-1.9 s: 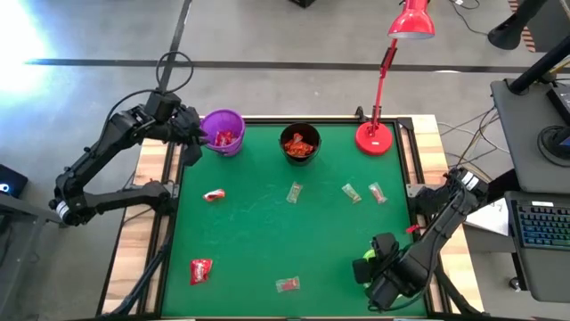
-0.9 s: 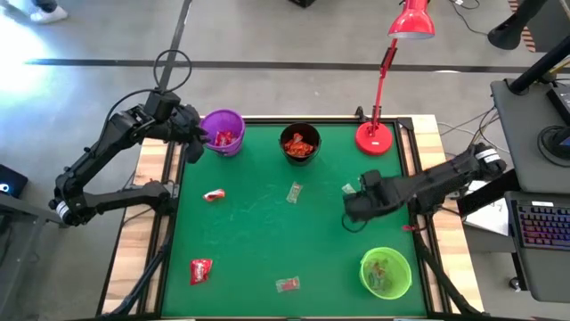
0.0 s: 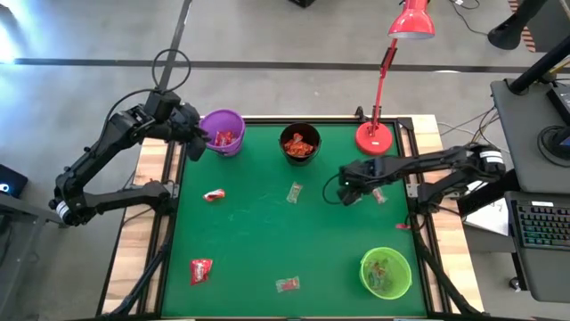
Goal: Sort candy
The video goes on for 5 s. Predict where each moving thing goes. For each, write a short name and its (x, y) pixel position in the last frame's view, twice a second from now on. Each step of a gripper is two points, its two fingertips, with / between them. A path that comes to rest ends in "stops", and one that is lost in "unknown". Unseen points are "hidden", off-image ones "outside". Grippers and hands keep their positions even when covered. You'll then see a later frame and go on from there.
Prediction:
clear-wrapped yellowish candy: (352, 193) hidden hidden hidden (362, 218) (366, 235) hidden hidden hidden (379, 273) (379, 273)
robot's left gripper: (208, 135)/(211, 139) (210, 134)/(213, 138) (210, 134)/(212, 138) (208, 135)/(210, 140) (204, 141)/(206, 146) (205, 145)/(207, 150) (206, 146)/(207, 151) (207, 147)/(207, 153) (209, 148)/(210, 153) (214, 145)/(216, 149) (220, 155)/(221, 157)
robot's right gripper: (352, 191)/(359, 187) (351, 198)/(357, 193) (350, 195)/(350, 195) (355, 189)/(355, 188) (358, 213)/(358, 212) (364, 244)/(365, 244) (385, 274)/(386, 274) (382, 276)/(386, 274) (370, 248)/(380, 244) (353, 211)/(361, 205) (353, 194)/(360, 188)

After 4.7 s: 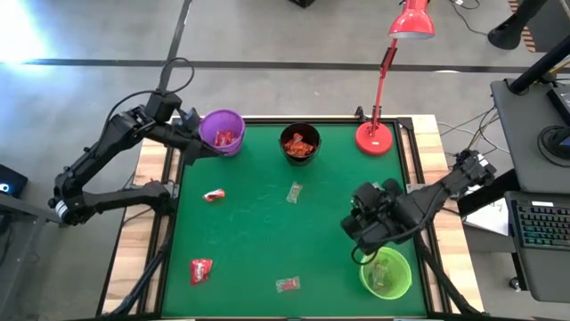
clear-wrapped pale candy: (294, 193) (294, 193) (294, 193) (294, 193) (294, 193) (294, 193) hidden hidden (294, 200) (294, 207) (295, 214)
robot's left gripper: (217, 151)/(218, 154) (223, 152)/(226, 154) (251, 161)/(254, 164) (276, 173)/(279, 176) (286, 186)/(290, 189) (293, 188)/(297, 191) (293, 191)/(297, 193) (291, 199)/(291, 199) (292, 202)/(292, 202) (298, 203)/(298, 203) (300, 200)/(300, 200)
robot's right gripper: (353, 205)/(360, 198) (353, 188)/(360, 181) (352, 174)/(359, 167) (353, 160)/(360, 152) (354, 159)/(360, 152) (354, 159)/(360, 152) (354, 160)/(360, 152) (354, 160)/(360, 152) (354, 167)/(360, 160) (354, 177)/(362, 173) (327, 193)/(333, 188)

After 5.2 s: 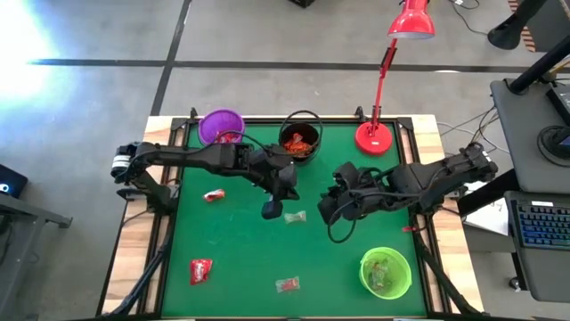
clear-wrapped pale candy: (295, 217) (295, 217) (295, 217) (295, 217) (295, 216) (294, 215) (294, 214) (293, 207) (296, 198) (300, 193) (299, 184)
robot's left gripper: (299, 199)/(299, 199) (269, 205)/(269, 205) (281, 203)/(280, 211) (287, 203)/(287, 211) (289, 213)/(288, 221) (292, 212)/(292, 218) (291, 217)/(291, 217) (288, 207)/(288, 207) (291, 198)/(291, 198) (296, 191)/(296, 191) (296, 187)/(296, 187)
robot's right gripper: (322, 195)/(328, 189) (316, 202)/(322, 197) (318, 203)/(324, 197) (321, 202)/(326, 196) (321, 202)/(326, 196) (320, 202)/(326, 196) (320, 203)/(326, 197) (319, 212)/(325, 206) (313, 213)/(319, 208) (299, 208)/(306, 203) (298, 204)/(305, 199)

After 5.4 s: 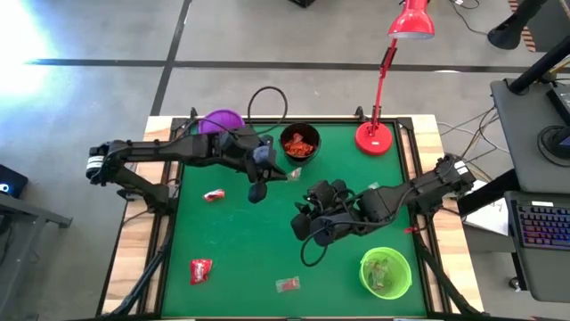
robot's left gripper: (288, 177)/(288, 177) (286, 176)/(286, 176) (286, 175)/(286, 175) (287, 176)/(287, 176) (287, 177)/(287, 177) (287, 176)/(287, 176) (278, 172)/(278, 178) (269, 175)/(268, 183) stops
robot's right gripper: (297, 203)/(304, 197) (296, 200)/(303, 195) (293, 200)/(301, 194) (288, 179)/(299, 173) (290, 171)/(298, 166) (292, 169)/(292, 169) (291, 177)/(291, 176) (314, 211)/(314, 210) (344, 242)/(344, 242) (369, 266)/(369, 266) (388, 268)/(388, 268)

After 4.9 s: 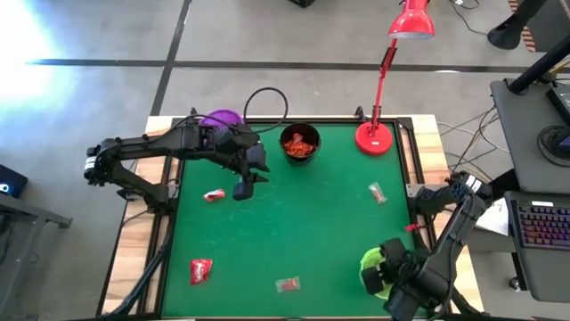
robot's left gripper: (269, 173)/(268, 180) (269, 173)/(268, 180) (269, 173)/(268, 180) (265, 175)/(264, 182) (235, 181)/(235, 188) (212, 175)/(213, 182) (213, 178)/(216, 187) (215, 187)/(217, 196) (212, 187)/(215, 196) (214, 187)/(217, 195) (215, 194)/(216, 198)
robot's right gripper: (385, 266)/(385, 266) (387, 267)/(387, 267) (383, 271)/(385, 271) (379, 265)/(388, 262) (350, 227)/(358, 223) (347, 183)/(355, 176) (352, 169)/(359, 162) (357, 166)/(363, 159) stops

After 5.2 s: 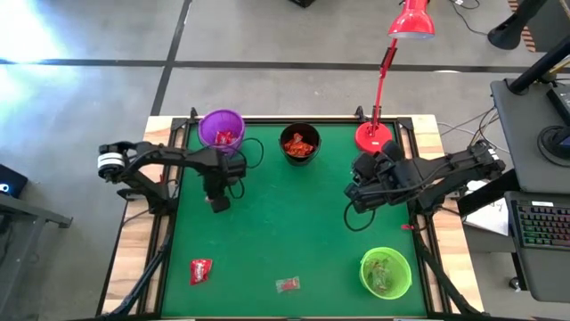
small red and white candy: (215, 195) hidden hidden hidden (297, 139) stops
robot's left gripper: (214, 197)/(214, 197) (243, 178)/(244, 179) (278, 144)/(278, 145) (291, 134)/(291, 135) (286, 134)/(287, 140) (270, 151)/(271, 158) (257, 172)/(258, 180) (235, 183)/(236, 191) (222, 188)/(223, 196) (219, 188)/(220, 197) (215, 191)/(216, 199)
robot's right gripper: (356, 166)/(363, 159) (361, 163)/(368, 155) (361, 163)/(368, 155) (361, 163)/(368, 155) (361, 163)/(368, 155) (359, 167)/(365, 159) (340, 196)/(343, 188) (315, 218)/(316, 211) (287, 247)/(287, 235) (284, 276)/(283, 264) (290, 291)/(288, 278)

